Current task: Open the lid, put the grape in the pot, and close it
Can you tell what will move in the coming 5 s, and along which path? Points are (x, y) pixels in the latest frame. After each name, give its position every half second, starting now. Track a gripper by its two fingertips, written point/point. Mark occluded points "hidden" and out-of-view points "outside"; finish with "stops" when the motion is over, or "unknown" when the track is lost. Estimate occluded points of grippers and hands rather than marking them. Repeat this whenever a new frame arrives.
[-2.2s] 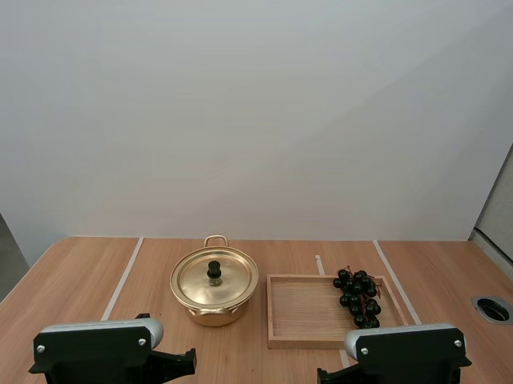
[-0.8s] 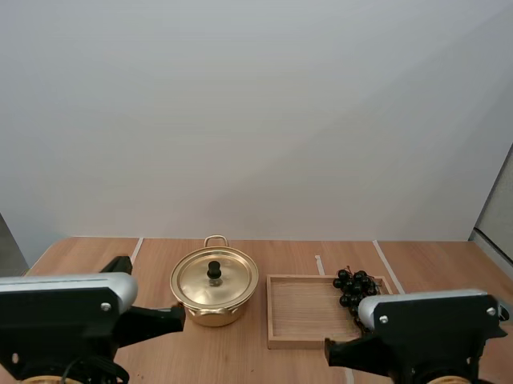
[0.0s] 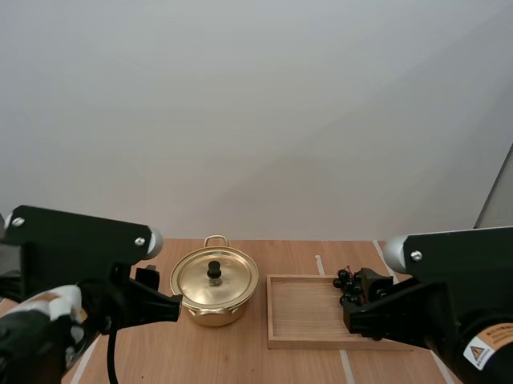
gold pot lid with black knob: (214, 278) (214, 278) (214, 278) (214, 273) (211, 248) (209, 223) (208, 215) (208, 216) (208, 218) (208, 215) (207, 213)
left gripper: (151, 275)/(179, 307) (216, 258)/(227, 281) (215, 260)/(229, 269) (213, 261)/(224, 270) (212, 236)/(223, 248) (211, 212)/(222, 226) (210, 202)/(222, 218) (210, 204)/(223, 220) (211, 205)/(223, 221) (210, 203)/(223, 219) (210, 201)/(222, 218)
right gripper: (348, 317)/(362, 280) (338, 313)/(356, 287) (337, 312)/(355, 288) (337, 311)/(355, 287) (337, 301)/(357, 281) (337, 290)/(358, 274) (335, 286)/(357, 273) (331, 288)/(355, 275) (328, 289)/(353, 278) (329, 283)/(353, 273) (329, 278)/(353, 269)

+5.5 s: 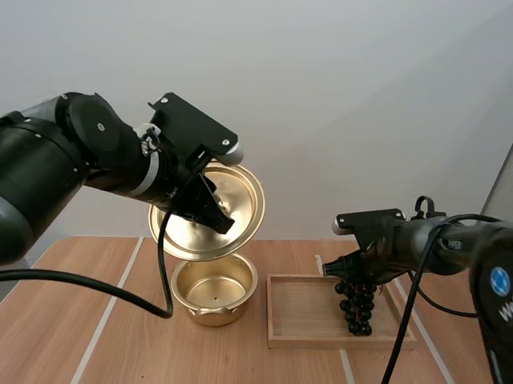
gold pot lid with black knob: (207, 210) (170, 141) (133, 72) (118, 46) (116, 48) (115, 50) stops
bunch of dark grapes: (357, 297) (298, 281) (238, 265) (214, 263) (212, 270) (211, 277) (210, 279) (211, 279) (210, 280) (210, 283) (214, 282)
left gripper: (209, 198)/(222, 217) (174, 126)/(194, 164) (138, 54)/(165, 111) (123, 27)/(153, 91) (122, 29)/(152, 93) (121, 30)/(151, 95) stops
right gripper: (330, 272)/(353, 265) (273, 268)/(292, 253) (216, 263)/(231, 241) (191, 262)/(206, 239) (188, 262)/(204, 243) (185, 262)/(202, 246) (183, 263)/(200, 246) (183, 263)/(198, 244) (182, 270)/(196, 249) (181, 282)/(196, 260) (187, 285)/(202, 263)

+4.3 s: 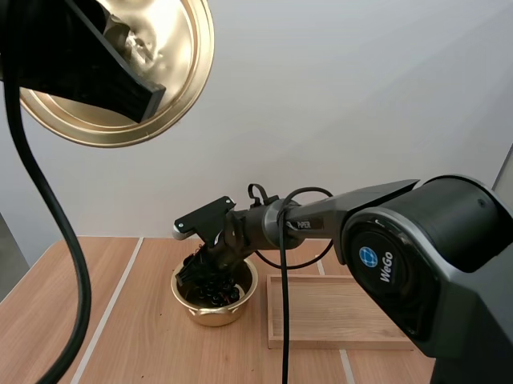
bunch of dark grapes: (210, 282) (210, 283) (221, 281) (224, 281) (220, 282) (222, 280) (220, 277) (221, 281) (214, 284) (216, 281) (218, 282)
right gripper: (181, 281)/(195, 259) (182, 285)/(197, 262) (194, 286)/(210, 265) (197, 289)/(213, 269) (189, 292)/(206, 271) (187, 278)/(205, 260) (180, 251)/(200, 237) (195, 279)/(208, 261) (177, 301)/(192, 279) (174, 265)/(195, 250) (180, 288)/(195, 270)

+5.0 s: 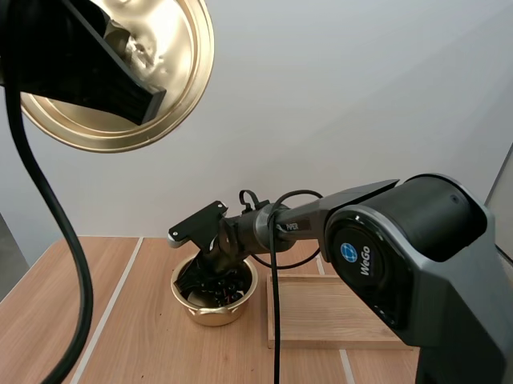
gold pot lid with black knob: (114, 58) (115, 67) (115, 67) (117, 77) (117, 81) (115, 82) (113, 83) (112, 88) (184, 204) (212, 250) (214, 267)
left gripper: (119, 38)/(149, 102) (121, 46)/(150, 109) (121, 46)/(150, 109) (122, 56)/(151, 118) (122, 59)/(150, 122) (120, 60)/(148, 122) (119, 63)/(147, 123) (124, 73)/(152, 126) (192, 187)/(207, 210) (212, 239)/(224, 250) (213, 257)/(224, 265)
right gripper: (180, 288)/(195, 270) (184, 286)/(200, 269) (188, 264)/(204, 251) (192, 272)/(207, 259) (192, 277)/(208, 264) (192, 277)/(207, 264) (199, 272)/(215, 259) (243, 266)/(257, 251) (306, 309)/(329, 259) (347, 344)/(370, 278) (358, 351)/(380, 281)

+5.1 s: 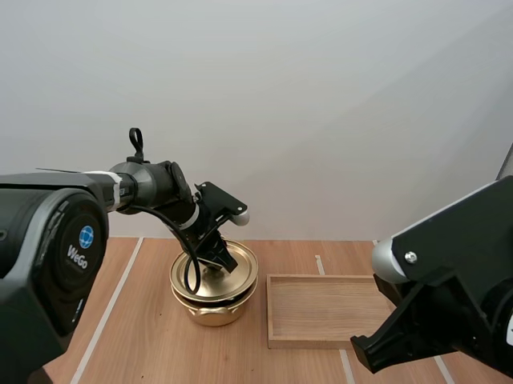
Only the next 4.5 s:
left gripper: (213, 260)/(224, 268) (213, 260)/(224, 269) (213, 259)/(225, 269) (208, 260)/(226, 275) (183, 264)/(223, 303) (157, 268)/(221, 330) (124, 218)/(184, 318) (130, 243)/(186, 320) (148, 293)/(197, 352) (153, 317)/(200, 365)
right gripper: (361, 353)/(382, 282) (360, 351)/(382, 279) (359, 348)/(382, 277) (360, 343)/(384, 271) (368, 327)/(397, 252) (377, 311)/(410, 232) (350, 302)/(395, 236) (323, 339)/(366, 279) (318, 363)/(358, 307) (317, 378)/(356, 330)

